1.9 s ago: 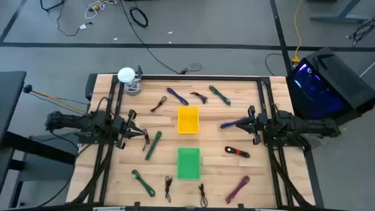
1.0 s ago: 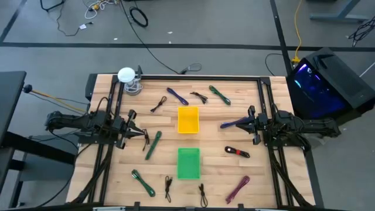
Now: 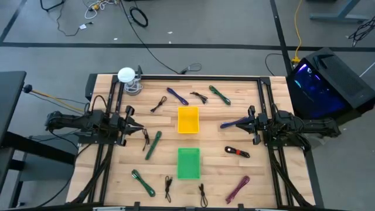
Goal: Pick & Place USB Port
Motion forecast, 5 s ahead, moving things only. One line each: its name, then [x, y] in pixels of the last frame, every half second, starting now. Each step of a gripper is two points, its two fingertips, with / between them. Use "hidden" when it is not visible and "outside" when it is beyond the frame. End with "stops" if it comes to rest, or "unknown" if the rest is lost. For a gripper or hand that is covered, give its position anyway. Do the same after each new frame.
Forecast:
green bundled cable: [220, 96] [220, 96] [220, 96] [220, 96] [220, 96] [220, 96] [220, 96] [220, 96] [220, 96] [214, 96] [202, 96]
robot's left gripper: [143, 126]/[143, 128] [145, 114]/[145, 116] [146, 117]/[147, 118] stops
robot's right gripper: [235, 126]/[235, 124] [245, 116]/[245, 114] [245, 100]/[245, 99] [250, 92]/[250, 91] [224, 79]/[225, 78] [217, 89]/[218, 88] [220, 100]/[222, 99] [223, 102]/[229, 97] [224, 104]/[230, 100] [229, 103]/[230, 102] [218, 99]/[218, 99]

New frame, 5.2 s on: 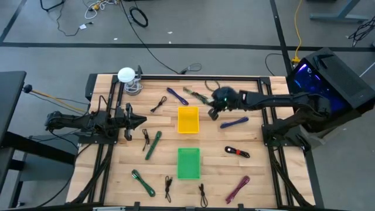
green bundled cable: [198, 97] [194, 105] [189, 113] [188, 117] [188, 117] [186, 118] stops
robot's right gripper: [208, 105]/[208, 105] [200, 123]/[200, 123] [191, 128]/[191, 128] [192, 128]/[192, 128] [191, 128]/[191, 128] [189, 127]/[191, 126] [186, 135]/[187, 134] [188, 138]/[189, 137] [188, 134]/[190, 133] [187, 133]/[189, 132] [184, 121]/[185, 120]

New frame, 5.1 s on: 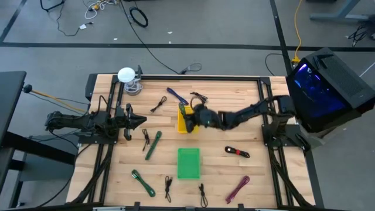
thin black cable: [200, 97] hidden [200, 97] [200, 97] [200, 97] [200, 94] hidden hidden [190, 164] [184, 160] [185, 162]
robot's left gripper: [147, 118]/[147, 119] [148, 117]/[148, 118] [150, 119]/[150, 120] [150, 119]/[150, 121] [150, 120]/[150, 121] [150, 120]/[150, 121] [150, 120]/[150, 121] [150, 120]/[150, 121] [150, 127]/[150, 128] [150, 127]/[150, 128] [149, 120]/[149, 121]
robot's right gripper: [183, 117]/[184, 116] [185, 100]/[186, 98] [200, 97]/[201, 95] [200, 96]/[203, 92] [199, 101]/[202, 97] [204, 95]/[204, 95] [199, 107]/[199, 107] [196, 152]/[196, 152] [185, 164]/[185, 164] [185, 162]/[186, 162] [185, 166]/[187, 164]

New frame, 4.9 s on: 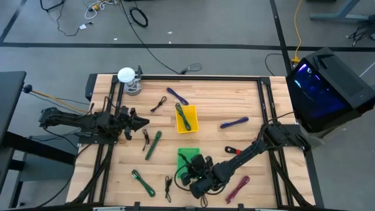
blue bundled cable: [234, 123] [234, 123] [234, 123] hidden hidden hidden [234, 123] [234, 123] [234, 127] [217, 118] [190, 113]
robot's right gripper: [186, 165]/[187, 165] [185, 163]/[189, 159] [215, 141]/[217, 139] [232, 126]/[235, 121] [226, 116]/[229, 110] [233, 119]/[236, 112] [231, 125]/[233, 118] [228, 127]/[230, 121] [228, 126]/[229, 125] [211, 117]/[211, 117] [185, 109]/[185, 109]

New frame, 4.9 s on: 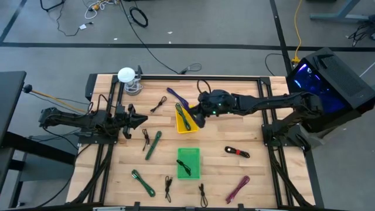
blue bundled cable: [192, 113] [182, 113] [187, 114] [189, 115] [185, 116] stops
black cable with red strap: [237, 152] [237, 152] [237, 152] [237, 152] [237, 152] [237, 152] [237, 152] [233, 152] [221, 151] [209, 150] [198, 158]
robot's right gripper: [188, 111]/[188, 111] [178, 109]/[178, 109] [184, 108]/[185, 108] [187, 111]/[187, 111] [186, 111]/[189, 109] [192, 124]/[194, 119] [223, 145]/[226, 140] [232, 151]/[237, 145] [233, 153]/[236, 150] [211, 147]/[212, 146] [195, 157]/[196, 156]

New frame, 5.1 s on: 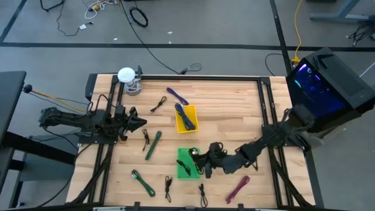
black cable with red strap: [196, 161] [186, 167] [190, 165] stops
magenta bundled cable: [238, 189] [238, 189] [238, 189] [238, 189] [238, 189] [238, 189] [238, 189] [238, 189] [238, 189] [237, 187] [234, 179]
robot's left gripper: [147, 122]/[146, 123] [145, 131]/[144, 132] stops
robot's right gripper: [193, 160]/[194, 159] [184, 166]/[184, 165] [186, 163]/[188, 161] [186, 161]/[189, 157] [196, 171]/[197, 166] [225, 191]/[226, 190] [237, 192]/[239, 189] [238, 187]/[243, 185] [239, 189]/[245, 187] [237, 190]/[243, 188] [234, 178]/[240, 177]

